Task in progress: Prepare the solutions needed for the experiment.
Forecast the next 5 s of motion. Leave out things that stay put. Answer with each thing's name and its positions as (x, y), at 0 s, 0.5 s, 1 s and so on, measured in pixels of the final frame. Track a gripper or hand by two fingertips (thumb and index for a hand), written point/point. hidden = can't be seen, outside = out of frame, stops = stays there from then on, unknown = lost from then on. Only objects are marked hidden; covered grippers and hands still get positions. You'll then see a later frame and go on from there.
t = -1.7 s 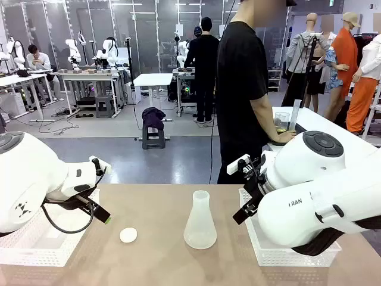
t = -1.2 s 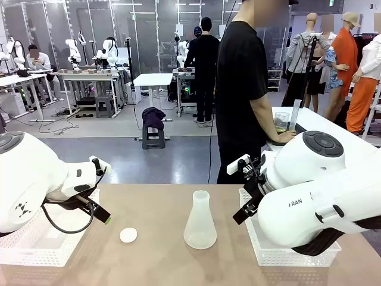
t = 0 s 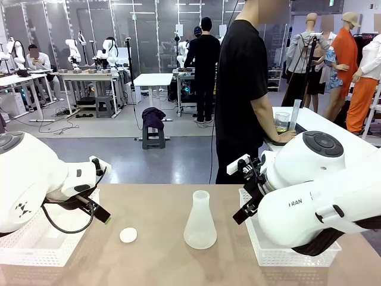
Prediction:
plastic graduated cylinder: (294, 117) hidden hidden hidden hidden (244, 118) (202, 120) (167, 123) (167, 135) (168, 143) (164, 151)
clear plastic measuring beaker with handle: (282, 123) (281, 123) (281, 123) hidden hidden hidden (235, 127) (204, 132) (202, 150) (210, 160) (207, 163)
hand on the left: (295, 131)/(296, 135) outside outside outside (268, 124)/(269, 131) (247, 125)/(249, 132) (206, 130)/(206, 138) (173, 133)/(170, 142) (173, 147)/(168, 154) (173, 156)/(169, 163) (170, 163)/(166, 173)
hand on the right: outside outside (273, 114)/(278, 110) (270, 112)/(276, 109) (269, 112)/(275, 110) outside (234, 114)/(241, 116) (208, 117)/(214, 124) (209, 133)/(214, 141) (217, 142)/(222, 150) (213, 145)/(220, 153)
robot's left gripper: (107, 221)/(89, 208) (109, 215)/(89, 202) (106, 196)/(85, 181) (99, 192)/(78, 176) (103, 190)/(82, 182) (105, 180)/(90, 184) (102, 172)/(97, 183) (90, 171)/(93, 187) (89, 172)/(93, 192) stops
robot's right gripper: (257, 205)/(237, 220) (256, 197)/(235, 213) (251, 184)/(227, 203) (253, 183)/(229, 203) (256, 173)/(229, 183) (246, 168)/(222, 165) (248, 164)/(231, 152) (250, 171)/(238, 152) (253, 173)/(243, 152) (253, 173)/(243, 153) (256, 192)/(241, 181)

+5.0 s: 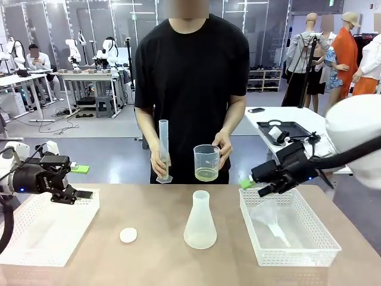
plastic graduated cylinder: (164, 151) (158, 153) (152, 155) (150, 155) (153, 155) (155, 155) (158, 156) (161, 157) (163, 157) (166, 158) (167, 158)
clear plastic measuring beaker with handle: (207, 163) (204, 162) (200, 162) (198, 163) (198, 165) (197, 168) (200, 168) (201, 167) (202, 166) (204, 167) (205, 167)
hand on the left: (170, 163)/(166, 173) (165, 165)/(162, 174) (161, 166)/(157, 176) (159, 166)/(156, 176) (162, 164)/(159, 176) (164, 162)/(161, 176) (167, 163)/(164, 177) (169, 163)/(166, 177) (172, 164)/(169, 177) (174, 165)/(171, 178) (174, 165)/(173, 178)
hand on the right: (213, 145)/(220, 153) (209, 144)/(217, 151) (205, 143)/(213, 150) (202, 144)/(211, 151) (202, 146)/(210, 153) (202, 147)/(210, 156) (204, 148)/(213, 157) (206, 147)/(214, 156) (207, 146)/(215, 155) (209, 146)/(217, 156) (210, 147)/(218, 156)
robot's right gripper: (256, 192)/(241, 181) (283, 186)/(268, 189) (283, 186)/(267, 188) (281, 187)/(270, 194) (277, 183)/(278, 197) (268, 183)/(274, 197) (267, 183)/(274, 198) (264, 189)/(272, 203) (264, 197)/(274, 207) (264, 205)/(275, 214) (266, 210)/(276, 215)

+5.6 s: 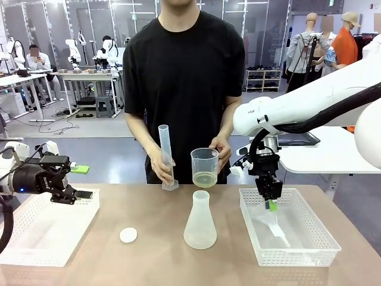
translucent plastic funnel: (269, 220) (267, 217) (264, 208) (264, 186) (262, 173) (261, 171) (261, 171) (240, 164) (210, 154) (199, 154) (199, 158)
robot's right gripper: (270, 210)/(272, 211) (271, 210)/(272, 210) (265, 203)/(266, 203) (263, 182)/(263, 183) (261, 167)/(262, 168) (261, 168)/(261, 169) (261, 168)/(261, 169) (243, 161)/(243, 162) (209, 147)/(209, 148) (201, 151)/(201, 153) (203, 156)/(203, 157)

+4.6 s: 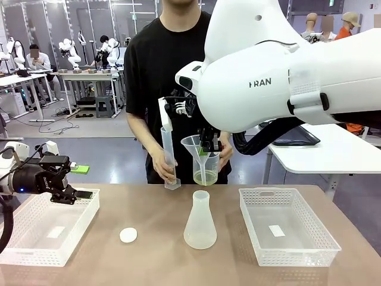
translucent plastic funnel: (199, 155) (199, 159) (199, 164) (196, 168) (195, 174) (198, 184) (201, 195) (200, 194) (200, 193) stops
hand on the left: (177, 164)/(175, 178) (176, 164)/(174, 178) (176, 165)/(174, 178) (175, 165)/(173, 178) (174, 166)/(172, 178) (174, 166)/(173, 178) (174, 166)/(172, 178) (174, 166)/(171, 178) (174, 166)/(171, 177) (173, 167)/(169, 177) (170, 166)/(166, 177)
robot's right gripper: (202, 152)/(202, 153) (203, 157)/(203, 158) (202, 163)/(203, 165) (200, 168)/(200, 169) (198, 174)/(198, 175) (201, 182)/(201, 184) (203, 193)/(204, 194) (203, 193)/(203, 194) (202, 192)/(203, 196) (203, 191)/(205, 202) (203, 192)/(205, 202)

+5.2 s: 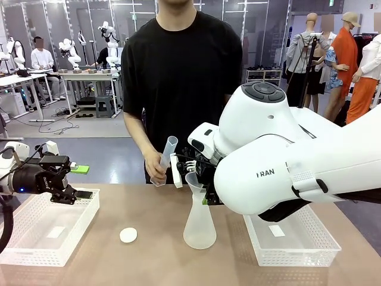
plastic graduated cylinder: (166, 161) (164, 162) (163, 161) (161, 157) (162, 156) (164, 157) (166, 158) (164, 157) (163, 155) (162, 152) (166, 148)
hand on the left: (168, 166)/(165, 177) (166, 164)/(163, 176) (164, 160)/(161, 175) (160, 154)/(157, 170) (159, 152)/(156, 168) (162, 153)/(158, 167) (163, 153)/(158, 166) (163, 150)/(157, 163) (162, 148)/(155, 161) (162, 145)/(154, 156) (164, 139)/(154, 150)
hand on the right: outside outside outside outside outside (226, 129)/(232, 133) (222, 133)/(229, 136) (217, 138)/(226, 140) (214, 141)/(223, 141) (213, 140)/(221, 140) (208, 139)/(215, 139)
robot's right gripper: (203, 192)/(205, 202) (203, 191)/(205, 203) (203, 182)/(207, 207) (208, 176)/(210, 198) (216, 159)/(215, 179) (265, 154)/(259, 172) (305, 173)/(289, 186) (305, 174)/(289, 187) (303, 184)/(284, 185) (293, 194)/(274, 177) (265, 190)/(253, 168)

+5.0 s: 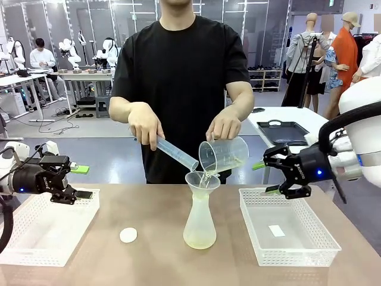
plastic graduated cylinder: (166, 148) (165, 145) (166, 144) (167, 147) (160, 150) (156, 151) (157, 151) (159, 151) (199, 151) (241, 168) (250, 188)
clear plastic measuring beaker with handle: (224, 155) (223, 154) (220, 154) (221, 149) (218, 155) (218, 163) (222, 163) (226, 163) (262, 170) (284, 192) (285, 201)
hand on the left: (164, 139)/(154, 150) (164, 136)/(153, 146) (166, 136)/(154, 145) (164, 140)/(159, 153) (163, 151)/(162, 166) (162, 158)/(161, 170) (161, 158)/(162, 169) (161, 158)/(162, 168) (202, 155)/(202, 163) (246, 168)/(245, 178) (259, 188)/(258, 200)
hand on the right: (208, 139)/(215, 139) (202, 144)/(208, 141) (198, 145)/(201, 143) (214, 130)/(219, 132) (224, 135)/(229, 140) (225, 145)/(231, 149) (226, 145)/(233, 148) (228, 145)/(235, 146) (259, 152)/(269, 152) (284, 174)/(294, 175) (286, 183)/(297, 185)
robot's right gripper: (265, 190)/(253, 168) (264, 197)/(255, 174) (262, 193)/(256, 169) (263, 193)/(257, 169) (263, 193)/(257, 169) (259, 194)/(252, 171) (248, 189)/(235, 174) (249, 184)/(232, 176) (250, 183)/(232, 175) (249, 182)/(231, 174) (243, 180)/(223, 170)

